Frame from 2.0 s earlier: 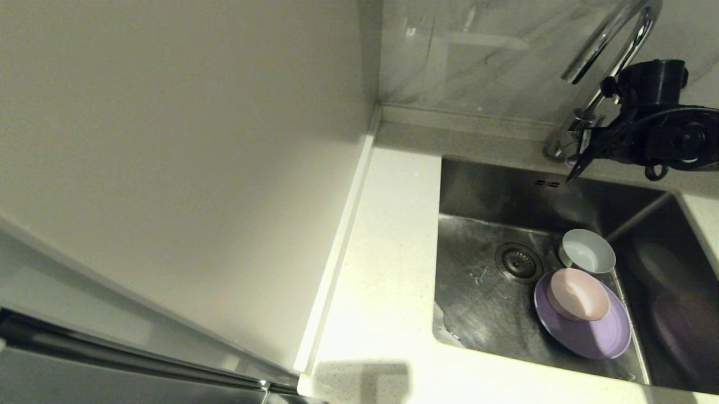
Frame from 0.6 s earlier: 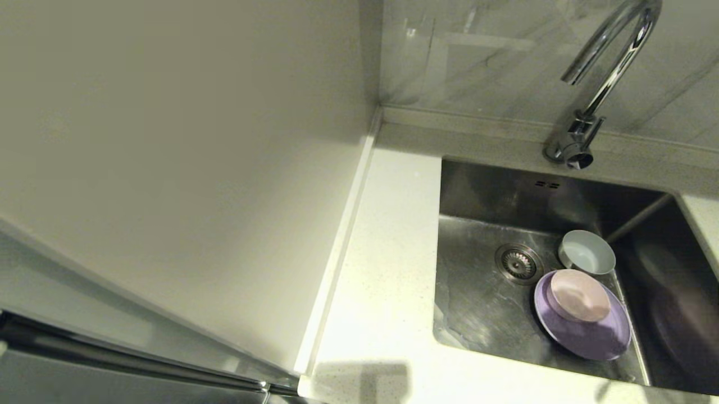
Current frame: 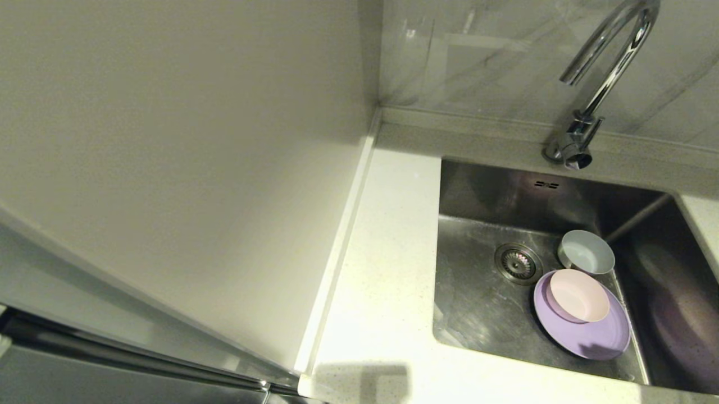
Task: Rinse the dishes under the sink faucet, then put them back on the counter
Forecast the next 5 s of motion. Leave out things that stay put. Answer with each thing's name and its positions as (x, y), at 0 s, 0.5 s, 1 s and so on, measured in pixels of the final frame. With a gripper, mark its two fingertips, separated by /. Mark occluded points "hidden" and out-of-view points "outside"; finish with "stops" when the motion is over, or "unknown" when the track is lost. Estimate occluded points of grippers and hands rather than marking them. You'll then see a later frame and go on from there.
robot's right gripper: outside outside outside (678, 334)/(680, 334) outside (674, 330)/(676, 330) (640, 328)/(664, 333) (601, 307)/(654, 320) (590, 281)/(648, 297) (604, 289)/(663, 304) (586, 289)/(638, 307)

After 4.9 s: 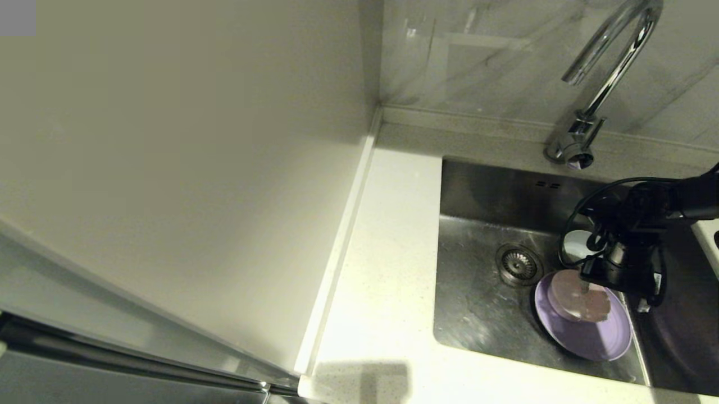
pink bowl: (577, 295) (577, 295) (577, 295) (577, 295) (577, 295) (578, 290) (579, 285) (585, 281) (608, 274) (659, 236) hidden
robot's right gripper: (586, 289)/(638, 306) (604, 291)/(654, 312) (597, 294)/(645, 316) (584, 292)/(628, 316) (579, 285)/(623, 308) (578, 285)/(621, 308) (588, 290)/(610, 301) (606, 293)/(607, 294) (634, 284)/(635, 284) (694, 253)/(696, 253) outside

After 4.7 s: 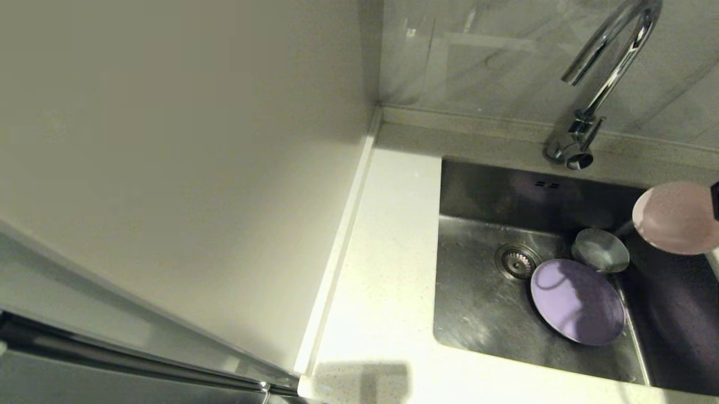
pink bowl: (681, 218) hidden hidden hidden hidden hidden hidden hidden (717, 258) hidden hidden

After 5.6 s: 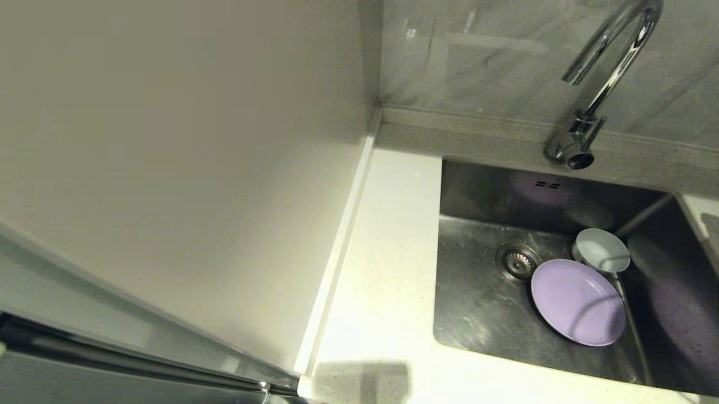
robot's right gripper: outside outside outside outside (708, 328)/outside (622, 294)/(672, 295) (581, 275)/(624, 272) (547, 246)/(589, 243) (552, 244)/(594, 242) (554, 241)/(595, 240) (563, 244)/(605, 245)

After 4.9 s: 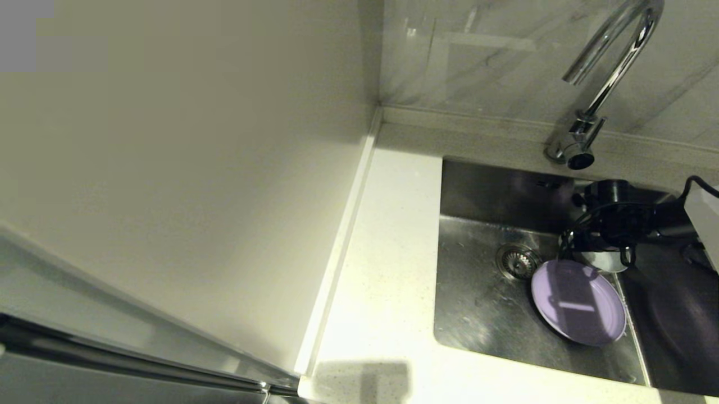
pale blue bowl: (600, 250) (600, 250) (601, 250) (608, 252) (624, 255) (656, 264) (644, 281) (606, 301) (557, 245) (571, 187) (628, 126)
robot's right gripper: (562, 244)/(604, 244) (564, 248)/(605, 248) (566, 250)/(599, 251) (584, 249)/(585, 249) (595, 248)/(596, 248) (630, 255)/(631, 255) (661, 282)/(663, 283) (594, 281)/(595, 282) (554, 213)/(554, 215) (584, 145)/(583, 147) (663, 89)/(661, 91)

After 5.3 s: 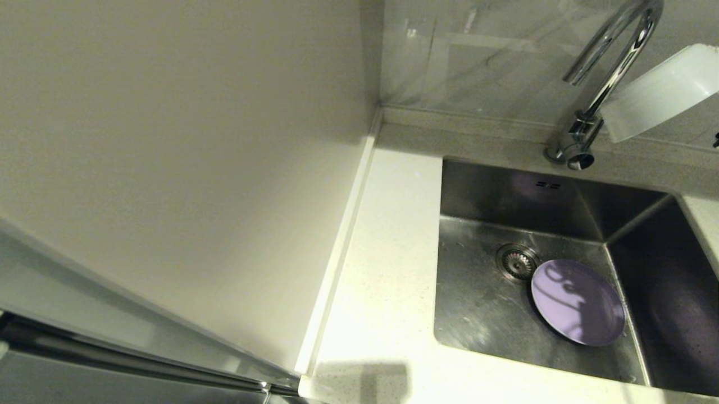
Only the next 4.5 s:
pale blue bowl: (663, 93) (650, 117) (663, 137) (686, 192) (715, 239) hidden hidden hidden hidden hidden
robot's right gripper: (700, 60)/(697, 62) (691, 56)/(689, 58) (684, 99)/(682, 101) (693, 157)/(693, 158) (704, 216)/(705, 217) outside outside outside outside outside

